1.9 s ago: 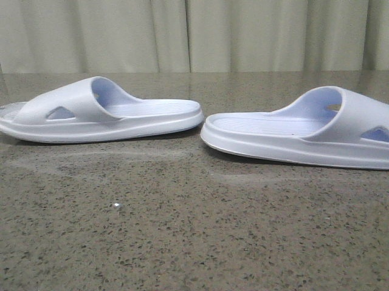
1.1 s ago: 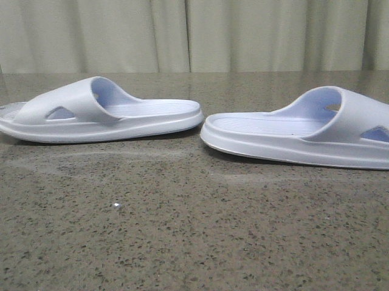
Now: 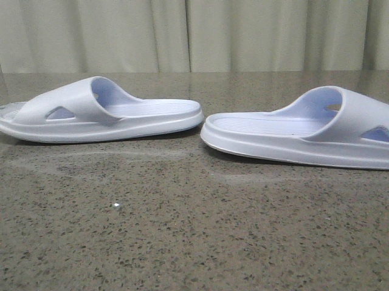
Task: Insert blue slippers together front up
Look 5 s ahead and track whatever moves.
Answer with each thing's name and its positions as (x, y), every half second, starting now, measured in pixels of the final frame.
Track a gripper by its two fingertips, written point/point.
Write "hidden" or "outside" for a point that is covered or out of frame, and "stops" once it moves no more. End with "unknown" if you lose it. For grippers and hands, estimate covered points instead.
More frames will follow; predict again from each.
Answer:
pale blue slipper: (101, 113) (101, 113) (101, 113) (101, 113) (101, 113) (101, 113) (101, 113) (101, 113) (105, 112) (112, 111) (118, 110)
left gripper: outside outside outside outside outside (2, 59)/(0, 106) (19, 85)/(0, 129) (27, 82)/(0, 130) (61, 79)/(19, 133) (42, 100)/(28, 131) (40, 113)/(32, 130)

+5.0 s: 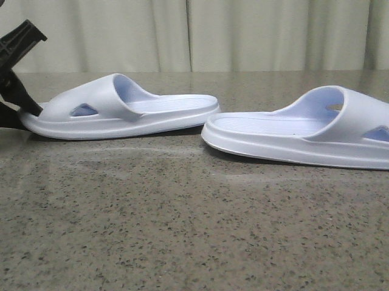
pale blue slipper: (118, 110) (103, 53) (122, 14) (134, 3) (135, 6) (135, 7) (135, 7) (135, 7) (136, 6) stops
pale blue slipper: (310, 132) (310, 132) (310, 132) (310, 132) (310, 132) (310, 132) (310, 132) (310, 132) (302, 132) (298, 127) (310, 67)
left gripper: (40, 113)/(32, 130) (14, 24)/(6, 41) outside outside outside outside outside outside outside outside outside

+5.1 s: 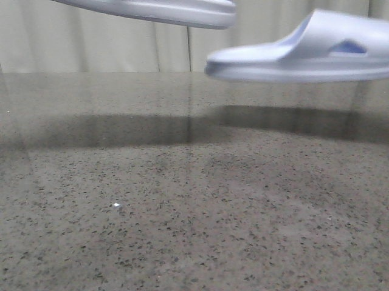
pale blue slipper: (139, 4) (139, 5) (140, 8) (141, 13) (154, 13) (166, 14) (178, 15) (189, 12) (165, 19) (139, 28) (140, 28)
pale blue slipper: (313, 53) hidden hidden (243, 1) hidden hidden hidden hidden (252, 5) (239, 10) (238, 12)
right gripper: outside outside outside outside outside outside outside outside (329, 0)/(346, 6) (318, 5)/(337, 13) (315, 6)/(337, 18)

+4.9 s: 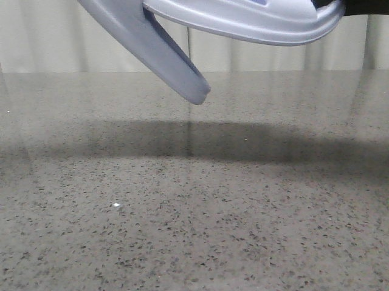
pale blue slipper: (137, 29) (150, 25) (275, 5) (214, 19) (186, 48) (179, 78) (175, 97) (173, 108) (172, 115) stops
pale blue slipper: (236, 12) (244, 12) hidden (283, 2) (278, 26) (272, 56) (267, 74) (263, 83) (258, 87) stops
left gripper: outside outside outside outside outside (106, 51)/(91, 64) (101, 57)/(85, 74) (94, 66)/(74, 91) (79, 79)/(54, 105) outside outside
right gripper: (315, 6)/(336, 14) (318, 8)/(344, 35) outside outside outside outside outside outside outside outside outside

